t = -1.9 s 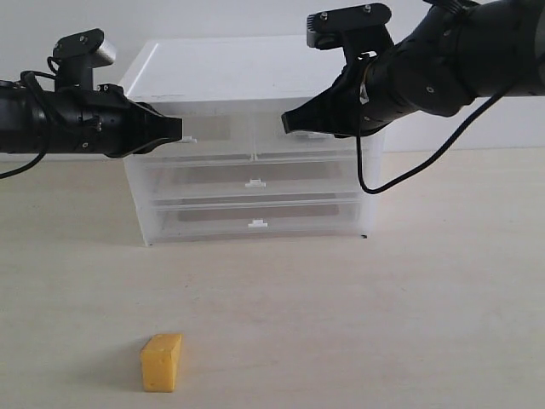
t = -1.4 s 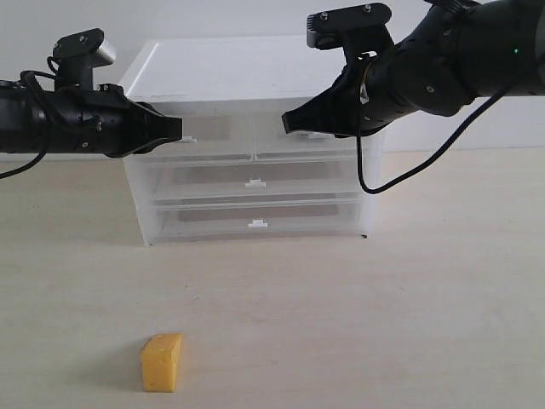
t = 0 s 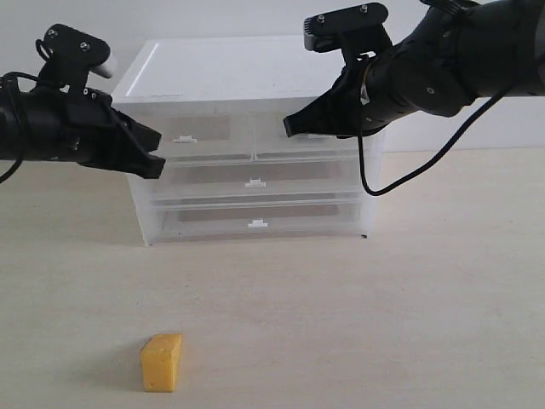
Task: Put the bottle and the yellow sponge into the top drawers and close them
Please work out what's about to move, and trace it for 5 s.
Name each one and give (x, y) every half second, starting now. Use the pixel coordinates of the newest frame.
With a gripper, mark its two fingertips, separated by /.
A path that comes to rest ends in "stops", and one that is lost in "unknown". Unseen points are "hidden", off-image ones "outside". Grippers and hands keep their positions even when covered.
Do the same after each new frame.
robot's left gripper: (156, 139)/(159, 141) (149, 127)/(152, 130) (171, 145)/(174, 145) (155, 127)/(156, 126) (155, 175)/(155, 172) (170, 156)/(170, 147) (176, 162)/(177, 136) (174, 161)/(175, 135) (187, 165)/(187, 140) (181, 148)/(182, 124) (188, 138)/(187, 133)

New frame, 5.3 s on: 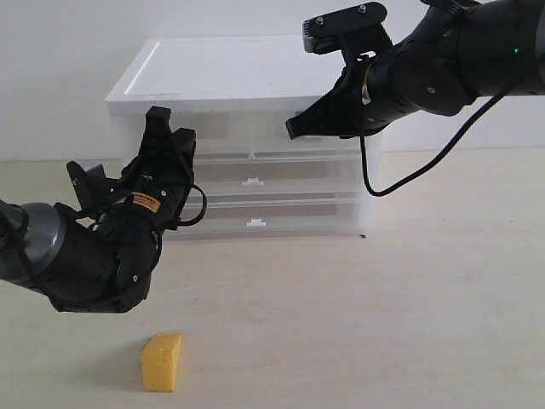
small clear plastic drawer: (187, 133) (188, 138) (186, 145) (183, 152) (183, 157) (180, 163) (178, 167) stops
robot's left gripper: (189, 137)/(189, 133) (193, 143)/(193, 139) (194, 151)/(195, 147) (188, 166)/(189, 162) (196, 176)/(197, 171) (188, 187)/(189, 183) (192, 188)/(193, 184) (218, 192)/(225, 154) (167, 215)/(180, 181) outside/(8, 145) outside
robot's right gripper: (335, 122)/(335, 122) (334, 122)/(334, 122) (330, 132)/(330, 132) (329, 132)/(329, 132) (330, 133)/(330, 133) (331, 133)/(331, 133) (331, 133)/(331, 133) (327, 132)/(327, 132) (328, 130)/(328, 130) (330, 107)/(330, 107) (316, 130)/(316, 130)

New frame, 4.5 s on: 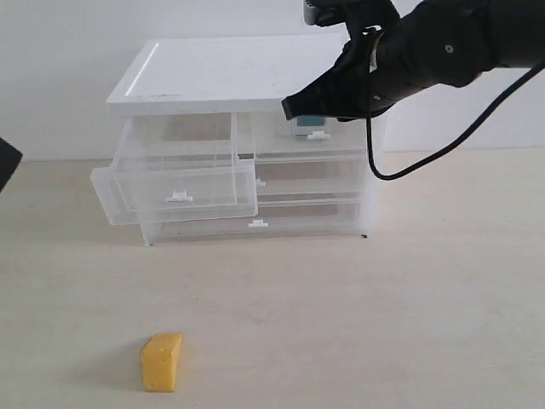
yellow sponge: (161, 362) (161, 362) (161, 362) (161, 362) hidden hidden hidden (161, 362) (163, 361) (166, 360) (178, 344)
robot's left gripper: outside/(8, 145) outside outside outside outside outside stops
robot's right gripper: (330, 107)/(330, 107) (316, 130)/(316, 130) (282, 257)/(283, 257) (200, 376)/(248, 353) (120, 379)/(174, 364) (107, 377)/(160, 364) (127, 388)/(179, 371) (135, 365)/(184, 349) (125, 357)/(175, 342) (137, 368)/(181, 354) (167, 348)/(197, 331)

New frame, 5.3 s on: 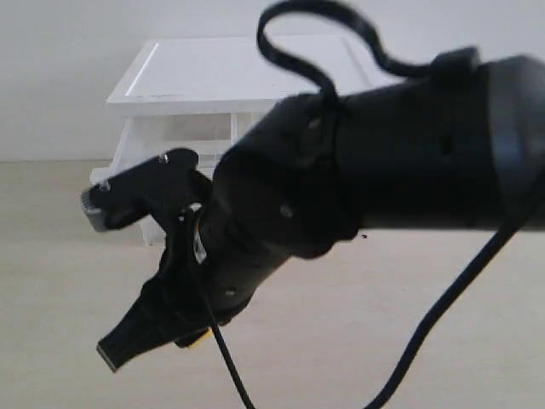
yellow sponge: (192, 320) (175, 149) (192, 135) (191, 141) (184, 143) (178, 185) (178, 185) (178, 185) (174, 181) (172, 178) (172, 176)
robot's left gripper: outside outside outside outside outside outside (32, 215)/(66, 217) (141, 232)/(188, 235) (145, 212)/(189, 210) (171, 211)/(216, 213) (176, 210)/(224, 214)
robot's right gripper: (163, 326)/(194, 301) (143, 153)/(175, 132) (159, 139)/(186, 122) (168, 147)/(192, 133) (161, 147)/(187, 134) (160, 138)/(198, 119) (263, 43)/(308, 25) (313, 64)/(358, 41) (336, 124)/(376, 101) stops

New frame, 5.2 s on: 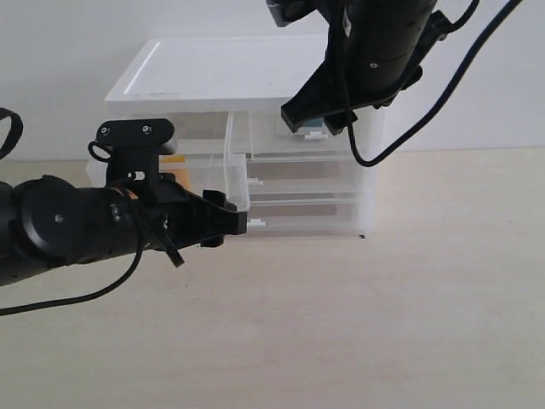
yellow sponge: (172, 175) (176, 137) hidden (179, 131) (179, 131) (179, 131) (180, 129) stops
small clear plastic drawer: (172, 163) (178, 146) (180, 143) (180, 143) (180, 143) (180, 143) (182, 139) (184, 135) stops
robot's left gripper: (183, 207)/(231, 212) (174, 166)/(223, 171) (168, 110)/(220, 116) (152, 124)/(203, 131) (90, 155)/(145, 165) (87, 157)/(141, 169) (85, 123)/(138, 132) (111, 133)/(158, 142) (79, 120)/(129, 129) (84, 142)/(88, 142) (88, 173)/(91, 173)
robot's right gripper: (330, 128)/(369, 104) (297, 151)/(335, 132) (292, 165)/(329, 146) (274, 185)/(312, 168) (223, 180)/(263, 171) (209, 173)/(247, 166) (200, 136)/(238, 129) (195, 136)/(232, 130) (200, 126)/(238, 119) (321, 123)/(321, 122) (430, 162)/(430, 162)

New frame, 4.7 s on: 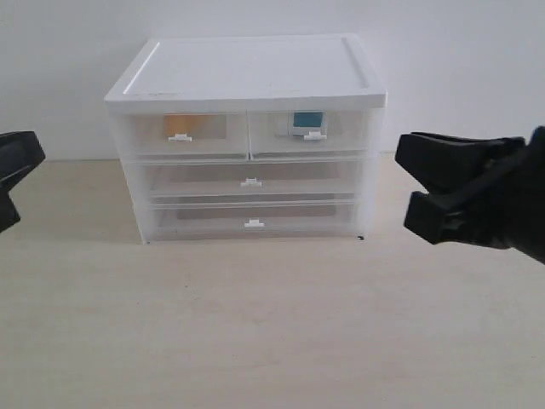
robot's left gripper: (38, 147)/(42, 147) (107, 196)/(110, 197) (113, 206)/(117, 207) (48, 200)/(52, 200) outside outside outside outside stops
robot's right gripper: (404, 147)/(404, 147) (426, 176)/(427, 176) (426, 177)/(427, 177) (426, 178)/(426, 178) (426, 178)/(426, 178) (427, 178)/(427, 178) (427, 179)/(427, 179) (427, 179)/(427, 179) (433, 167)/(434, 167) outside outside

